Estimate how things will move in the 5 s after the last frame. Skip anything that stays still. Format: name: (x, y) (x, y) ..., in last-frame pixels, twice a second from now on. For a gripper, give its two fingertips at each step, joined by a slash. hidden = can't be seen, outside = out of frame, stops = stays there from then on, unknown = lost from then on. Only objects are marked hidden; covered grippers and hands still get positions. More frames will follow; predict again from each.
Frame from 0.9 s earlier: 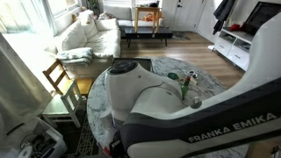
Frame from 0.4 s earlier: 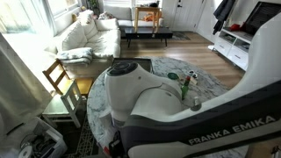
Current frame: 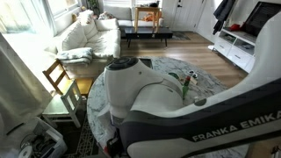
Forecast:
jar with blue lid: hidden (133, 142) (138, 128) (149, 119) (160, 109) (164, 101) (169, 92) (172, 87) (172, 89) (171, 92) (168, 97)
gripper: (137, 137)/(120, 153) (137, 131)/(120, 149) (147, 117)/(131, 137) (165, 102)/(150, 119) (168, 101)/(152, 118) (178, 88)/(164, 97) (183, 83)/(169, 88) (179, 84)/(166, 88) stops

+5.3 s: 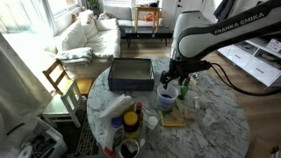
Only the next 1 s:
gripper: (179, 85)/(166, 88) (179, 81)/(165, 84) (182, 72)/(167, 76)

